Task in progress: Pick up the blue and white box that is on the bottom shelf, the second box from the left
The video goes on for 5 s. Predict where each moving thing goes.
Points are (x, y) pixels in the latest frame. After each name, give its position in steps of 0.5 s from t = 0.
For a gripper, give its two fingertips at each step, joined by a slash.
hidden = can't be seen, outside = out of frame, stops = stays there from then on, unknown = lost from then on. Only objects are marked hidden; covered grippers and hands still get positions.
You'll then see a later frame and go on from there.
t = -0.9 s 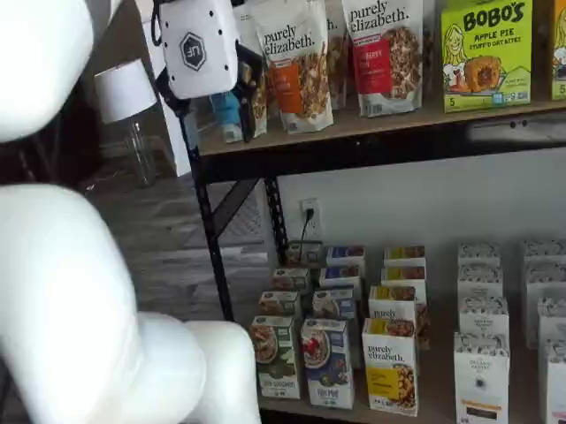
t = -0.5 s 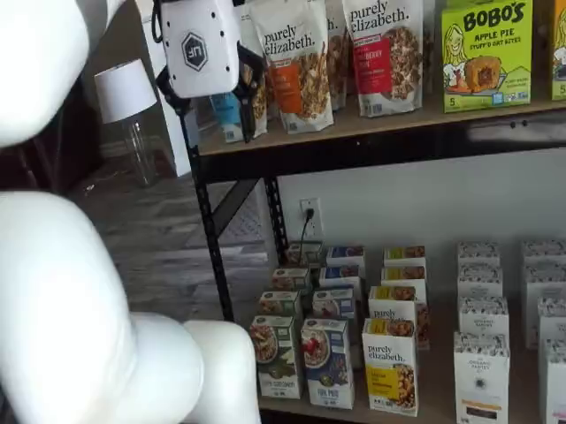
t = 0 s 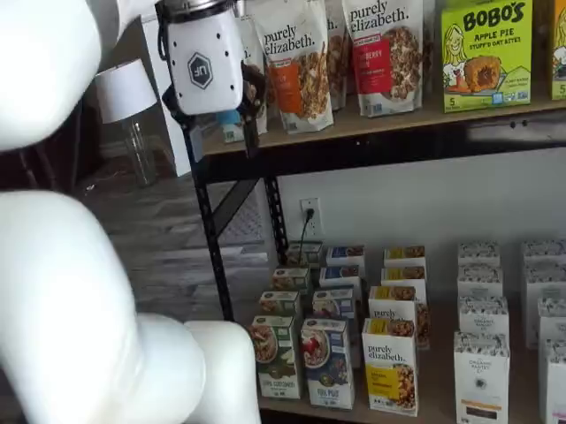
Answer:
gripper: (200, 153)/(250, 149) (207, 184)/(254, 182) (219, 219)/(263, 217) (231, 247)/(273, 247) (236, 271)/(276, 272) (236, 289)/(275, 290) (235, 296)/(272, 300) (247, 299)/(283, 302) (259, 308)/(294, 310) (268, 325)/(302, 327) (273, 332)/(307, 334)

